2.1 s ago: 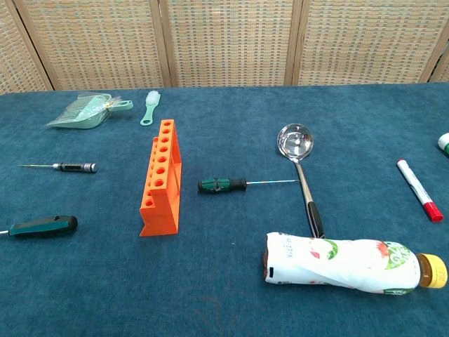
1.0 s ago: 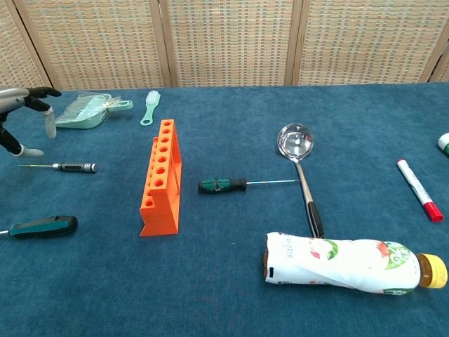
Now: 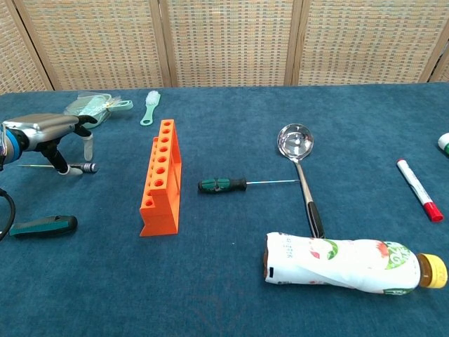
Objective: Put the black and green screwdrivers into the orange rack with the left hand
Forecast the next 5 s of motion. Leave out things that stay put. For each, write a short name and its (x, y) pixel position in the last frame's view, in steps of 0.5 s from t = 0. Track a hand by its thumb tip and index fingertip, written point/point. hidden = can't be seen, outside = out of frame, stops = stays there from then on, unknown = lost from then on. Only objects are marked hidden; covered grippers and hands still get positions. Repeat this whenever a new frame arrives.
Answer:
black screwdriver with silver cap: (63, 167) (62, 165) (65, 130) (78, 72) (114, 69) (146, 100) (144, 111) (146, 111) (156, 120) (156, 147) (156, 163)
five-fingered robot hand: (81, 172)/(88, 159) (81, 171)/(85, 159) (81, 130)/(83, 117) (85, 56)/(86, 43) (115, 39)/(116, 29) (148, 70)/(150, 63) (148, 83)/(150, 76) (150, 83)/(151, 76) (160, 93)/(161, 86) (159, 121)/(159, 111) (160, 141)/(159, 128)

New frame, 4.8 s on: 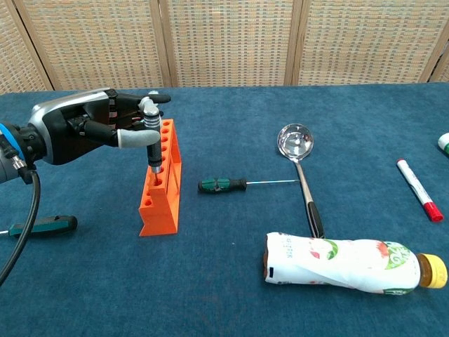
black screwdriver with silver cap: (155, 159) (157, 169) (159, 171) (157, 175) stops
five-fingered robot hand: (159, 136)/(158, 124) (162, 147)/(161, 134) (164, 151)/(164, 136) (159, 156)/(171, 133) (142, 153)/(171, 85) (101, 145)/(145, 56) (39, 173)/(86, 93) (22, 212)/(50, 164) (30, 235)/(47, 202) (47, 240)/(59, 211) (54, 240)/(61, 216)

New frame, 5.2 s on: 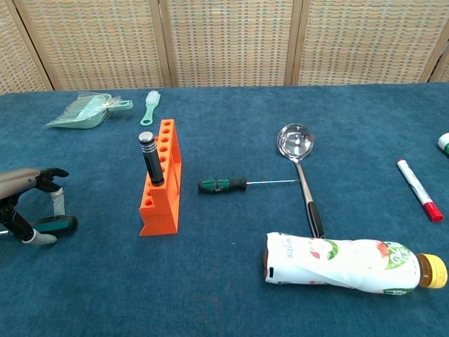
large green and black screwdriver: (32, 227) (34, 213) (62, 121) (93, 43) (126, 48) (145, 57) (149, 62) (149, 67) (152, 83) (159, 115) (159, 128)
five-fingered robot hand: (55, 239)/(60, 218) (55, 223)/(58, 200) (61, 117)/(64, 98) (78, 5)/(79, 0) (125, 14)/(121, 0) (148, 26)/(143, 11) (154, 32)/(148, 17) (154, 38)/(148, 24) (158, 56)/(153, 42) (162, 92)/(160, 79) (161, 108)/(159, 95)

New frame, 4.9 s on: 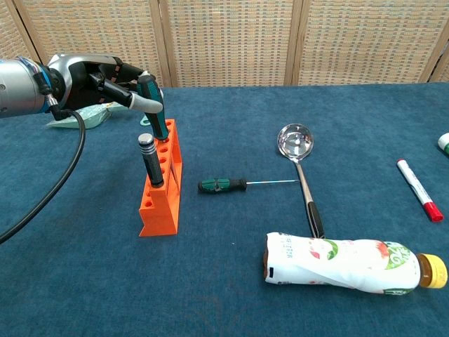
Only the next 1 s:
five-fingered robot hand: (161, 107)/(159, 94) (159, 112)/(158, 98) (157, 111)/(166, 84)

